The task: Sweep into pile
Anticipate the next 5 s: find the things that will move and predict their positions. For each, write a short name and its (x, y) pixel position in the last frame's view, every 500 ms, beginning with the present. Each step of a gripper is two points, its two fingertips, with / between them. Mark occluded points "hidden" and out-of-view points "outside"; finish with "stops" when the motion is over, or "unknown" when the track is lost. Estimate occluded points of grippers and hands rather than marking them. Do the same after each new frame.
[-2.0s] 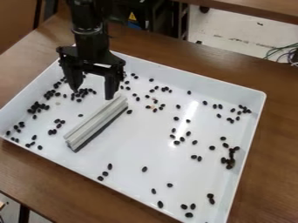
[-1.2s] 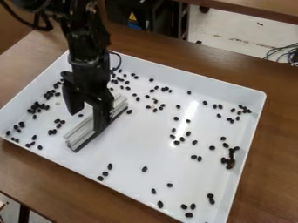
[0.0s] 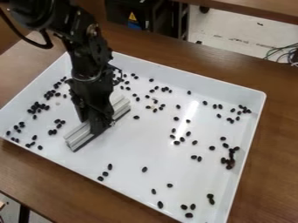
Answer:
silver aluminum bar: (97, 123) (103, 131) (157, 146) (212, 161) (223, 158) (194, 137) (136, 109) (100, 99) (91, 101) (91, 108) (127, 136)
black beans: (127, 118) (127, 118) (127, 118) (127, 118) (127, 117) (126, 116) (118, 113) (108, 111) (105, 112) (101, 112) (101, 112)
black robot gripper: (84, 121)/(96, 133) (89, 129)/(103, 142) (144, 145)/(162, 155) (200, 162)/(222, 168) (212, 160)/(235, 166) (183, 139)/(202, 146) (124, 110)/(140, 119) (89, 99)/(103, 109) (78, 99)/(93, 110) (77, 105)/(91, 117) (114, 132)/(126, 146)

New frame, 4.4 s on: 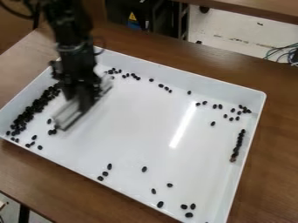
silver aluminum bar: (83, 102) (120, 131) (157, 159) (185, 177) (182, 155) (178, 133) (175, 111) (130, 95) (90, 86) (78, 88) (107, 104)
black beans: (101, 112) (101, 112) (101, 111) (101, 111) (100, 110) (99, 109) (99, 108) (94, 107) (88, 106) stops
black robot gripper: (69, 100)/(84, 111) (106, 126)/(119, 140) (144, 153)/(154, 169) (173, 170)/(182, 188) (170, 149)/(180, 165) (166, 128)/(179, 142) (163, 106)/(177, 119) (119, 91)/(134, 101) (79, 84)/(94, 92) (66, 87)/(82, 94) (96, 104)/(113, 109)

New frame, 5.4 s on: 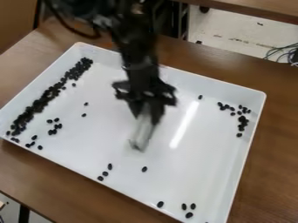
silver aluminum bar: (147, 119) (173, 159) (140, 146) (108, 132) (75, 119) (66, 111) (57, 103) (64, 105) (79, 113) (100, 125) (149, 152)
black robot gripper: (137, 118)/(155, 124) (160, 160)/(179, 166) (128, 145)/(145, 154) (97, 130)/(111, 141) (65, 115)/(77, 128) (58, 106)/(68, 120) (50, 98)/(58, 111) (57, 99)/(64, 113) (72, 107)/(81, 121) (93, 120)/(102, 134) (142, 149)/(147, 165)

